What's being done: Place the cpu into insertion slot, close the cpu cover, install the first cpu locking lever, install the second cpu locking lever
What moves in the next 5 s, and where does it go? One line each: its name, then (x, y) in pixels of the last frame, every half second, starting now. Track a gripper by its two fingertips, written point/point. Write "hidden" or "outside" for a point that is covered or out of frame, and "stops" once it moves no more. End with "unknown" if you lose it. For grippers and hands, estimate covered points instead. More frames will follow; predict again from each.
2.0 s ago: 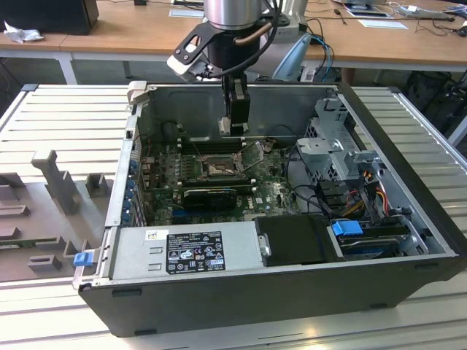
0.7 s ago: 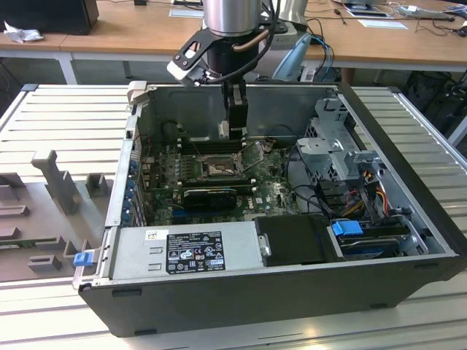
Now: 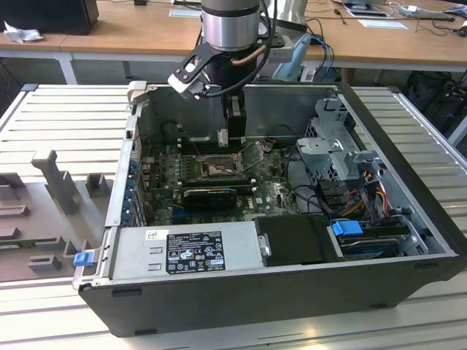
silver CPU chip: (231, 138) (229, 142) (228, 146) (228, 150) (227, 151) stops
gripper: (235, 156)/(232, 140) (234, 160)/(231, 144) (232, 164)/(229, 148) (231, 168)/(229, 152) (231, 170)/(228, 154) stops

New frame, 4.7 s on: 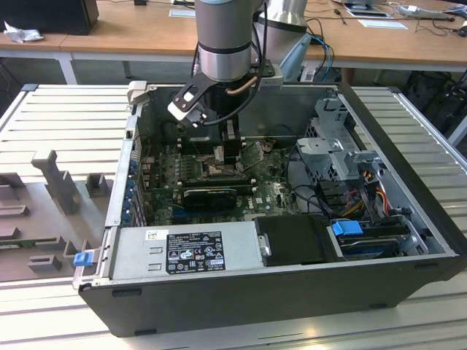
silver CPU chip: (226, 154) (226, 155) (224, 156) (223, 157) (222, 159) (221, 161) (221, 163) stops
gripper: (231, 172)/(228, 156) (230, 172)/(227, 156) (228, 174)/(225, 158) (225, 175)/(222, 160) (225, 176)/(222, 160) (223, 178)/(221, 163) (223, 181)/(220, 165) stops

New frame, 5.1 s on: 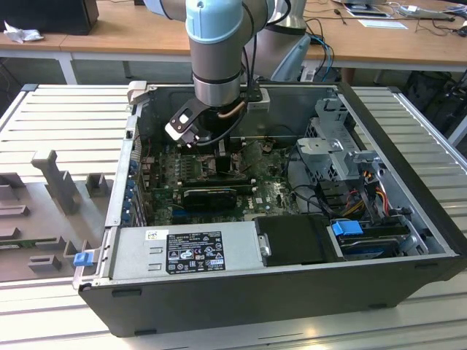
gripper: (223, 184)/(221, 167) (223, 184)/(221, 166) (223, 184)/(221, 166) (223, 183)/(221, 165) (224, 182)/(221, 164) (223, 177)/(222, 167) (223, 172)/(222, 171) (223, 171)/(223, 170) (223, 169)/(223, 169) stops

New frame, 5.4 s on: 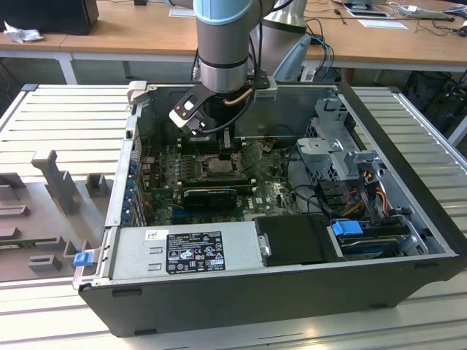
gripper: (226, 167)/(226, 167) (226, 167)/(226, 167) (226, 166)/(226, 165) (226, 163)/(226, 163) (226, 162)/(226, 162) (227, 158)/(227, 157) (228, 155)/(228, 155) (231, 155)/(231, 155) stops

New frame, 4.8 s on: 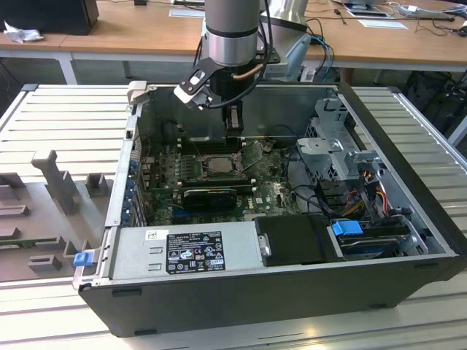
gripper: (232, 153)/(232, 152) (232, 152)/(232, 152) (232, 152)/(232, 152) (234, 152)/(233, 152) (234, 148)/(234, 148) (237, 148)/(237, 147) (240, 147)/(240, 147) (241, 147)/(241, 147) stops

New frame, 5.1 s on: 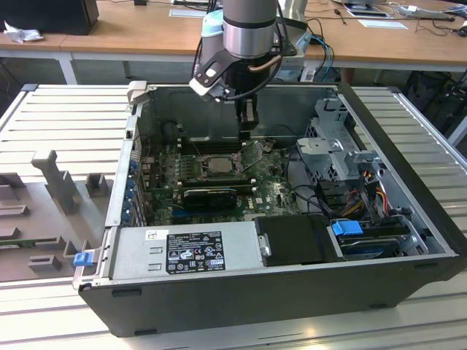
gripper: (244, 147)/(244, 147) (245, 147)/(245, 147) (247, 147)/(247, 147) (248, 147)/(248, 147) (252, 146)/(252, 145) (259, 145)/(259, 145) (264, 145)/(264, 145) (270, 145)/(270, 145) (277, 145)/(277, 144) (280, 147)/(280, 147) (279, 151)/(279, 151)

